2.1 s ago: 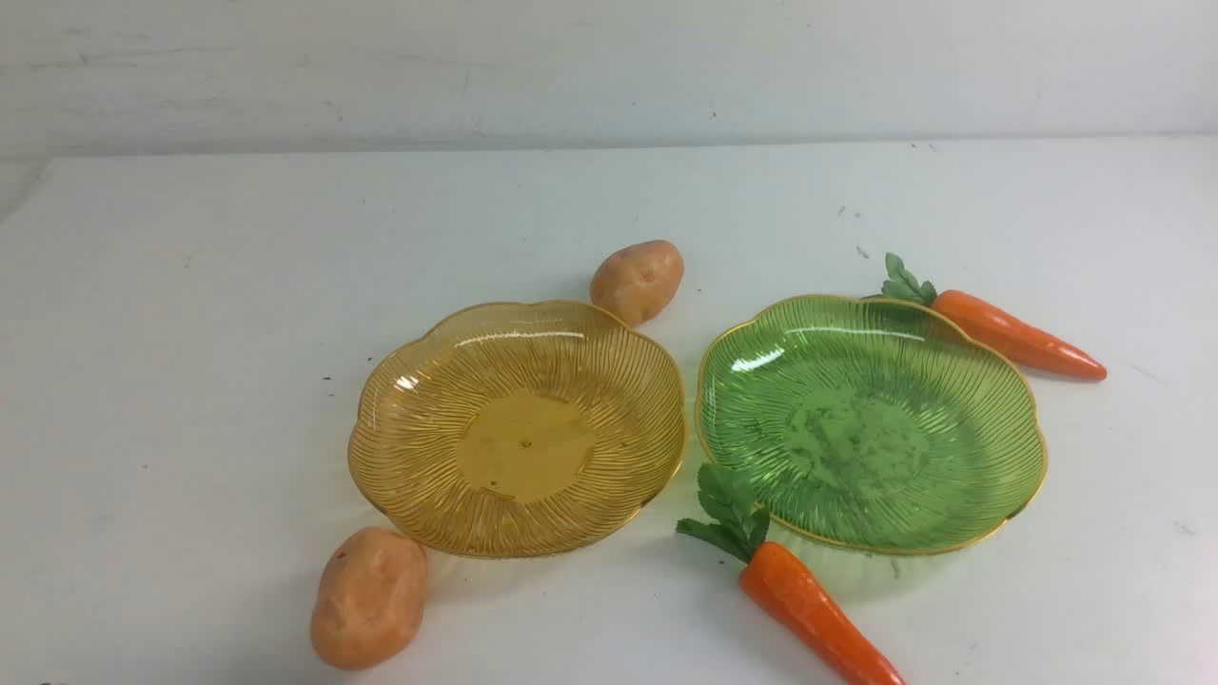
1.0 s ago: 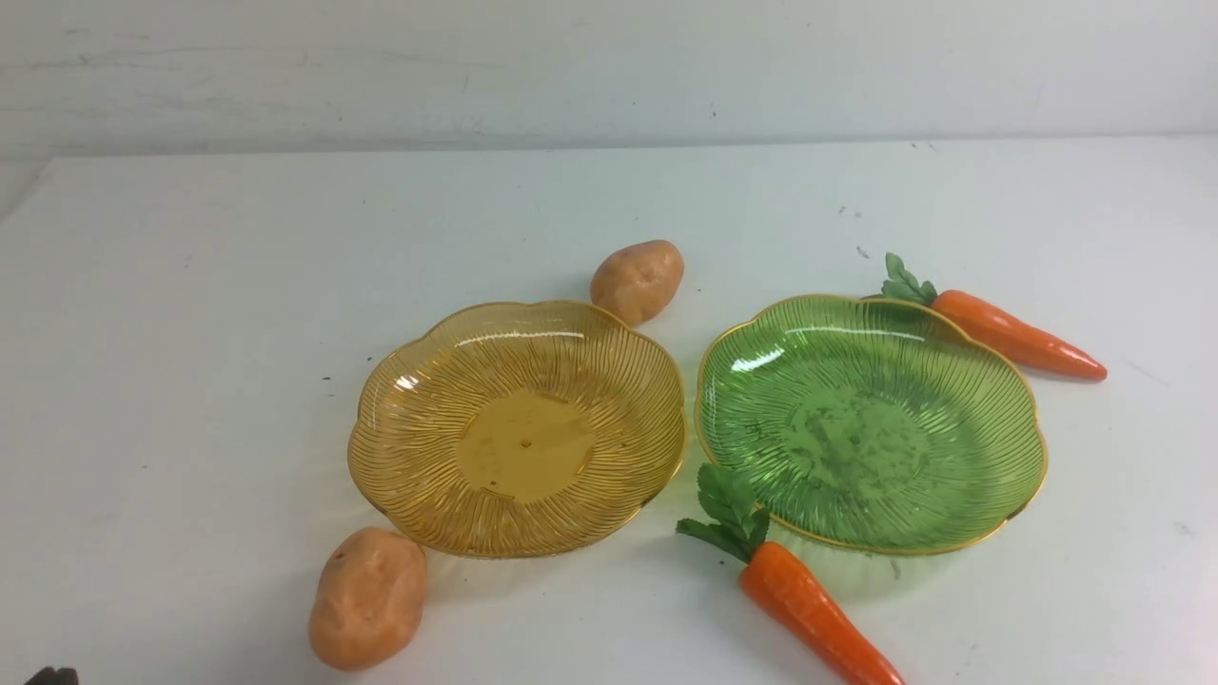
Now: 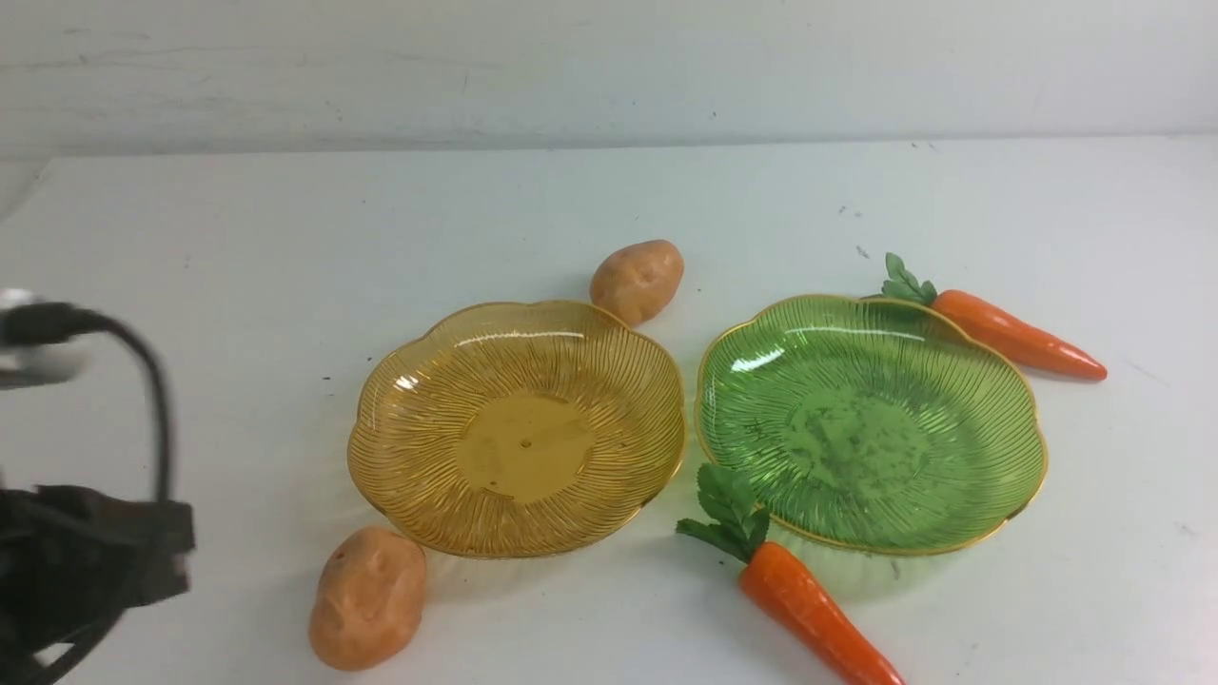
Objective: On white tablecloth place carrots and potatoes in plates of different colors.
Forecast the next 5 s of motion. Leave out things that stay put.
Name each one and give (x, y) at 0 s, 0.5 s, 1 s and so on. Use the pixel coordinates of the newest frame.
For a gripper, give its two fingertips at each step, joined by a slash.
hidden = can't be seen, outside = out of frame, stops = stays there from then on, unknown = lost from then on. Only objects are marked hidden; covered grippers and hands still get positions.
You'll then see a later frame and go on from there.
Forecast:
large brown potato: (367, 597) (367, 597) (362, 599) (375, 557) (429, 445) (493, 418) (568, 412) (598, 414) stops
orange carrot with green leaves: (792, 586) (792, 586) (792, 586) (792, 586) (792, 586) (792, 586) (792, 586) (791, 615) (834, 449) (860, 349) (852, 387)
robot's left gripper: (251, 577)/(251, 577) (297, 586)/(322, 592) (320, 624)/(407, 643) (408, 449)/(470, 459) (446, 393)/(537, 405) (442, 371)/(442, 371) (408, 332)/(408, 332) (408, 332)/(408, 332) (408, 333)/(408, 333) (402, 347)/(402, 347) (404, 342)/(404, 342)
robot's right gripper: outside outside (1206, 662)/(1206, 662) (1209, 641)/(1209, 641) outside outside outside (887, 459)/(930, 445) (1081, 294)/(1087, 293) (1030, 398)/(1081, 378) (1057, 358)/(1092, 356)

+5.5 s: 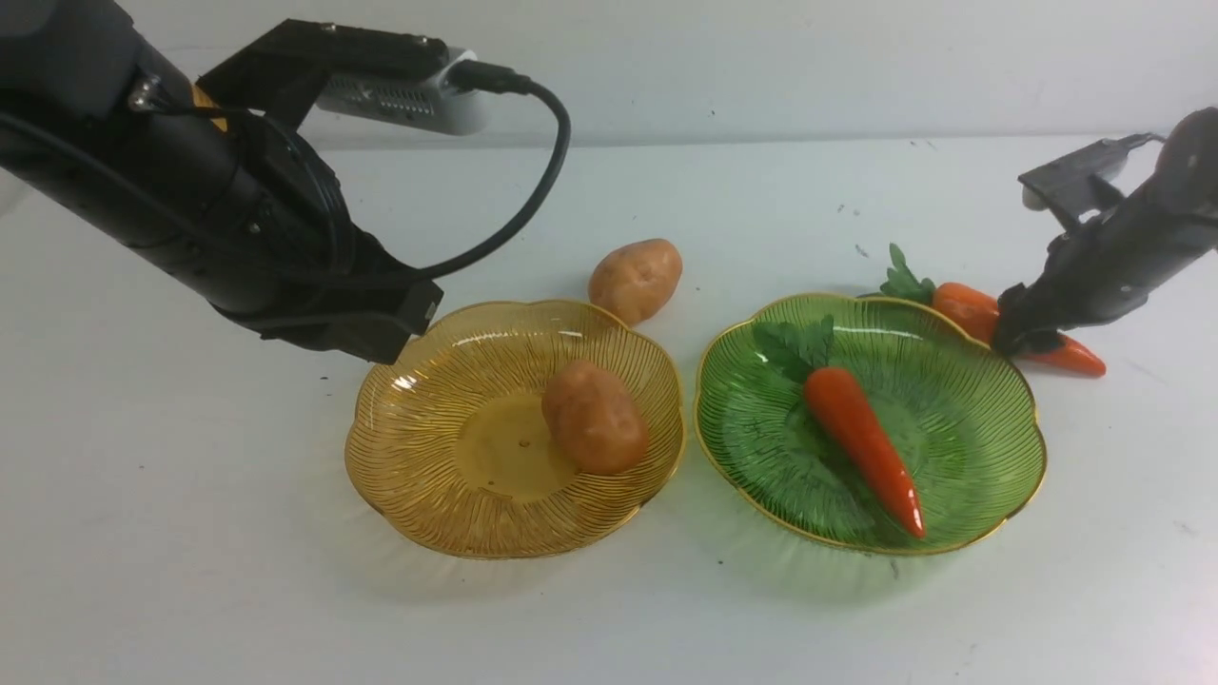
orange carrot with green leaves: (990, 320) (1026, 245) (912, 327) (881, 403) stops
brown potato: (636, 282) (636, 282) (636, 282) (636, 282) (635, 282) (636, 285) (636, 269) (536, 191) (426, 380) (452, 437) (464, 470)
robot's left gripper: (441, 352)/(441, 352) (528, 277)/(528, 277) (630, 253)/(636, 256) (607, 219)/(672, 262) (625, 277)/(674, 309) (640, 230)/(680, 256) (404, 206)/(463, 224) (415, 424)/(485, 437) (423, 336)/(441, 340) (192, 368)/(192, 368) (11, 582)/(11, 582)
robot's right gripper: (959, 392)/(995, 395) (911, 452)/(977, 452) (920, 389)/(994, 391) (949, 355)/(1021, 353) (950, 356)/(1021, 354) (941, 354)/(1012, 354) (927, 326)/(997, 331) (1010, 184)/(1080, 186) outside outside outside

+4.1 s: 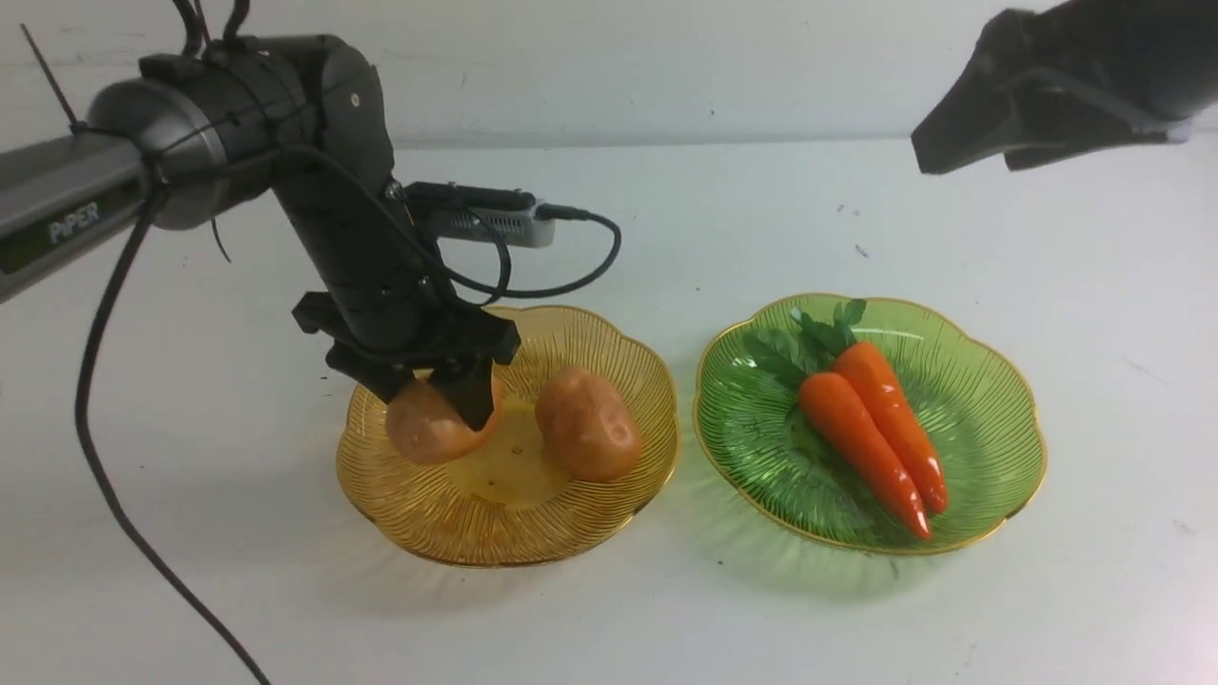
brown potato: (443, 413) (455, 446) (468, 479) (473, 497) stops
robot's left gripper: (394, 280)/(396, 281) (121, 435)/(121, 435) outside outside outside (16, 674)/(16, 674) outside stops

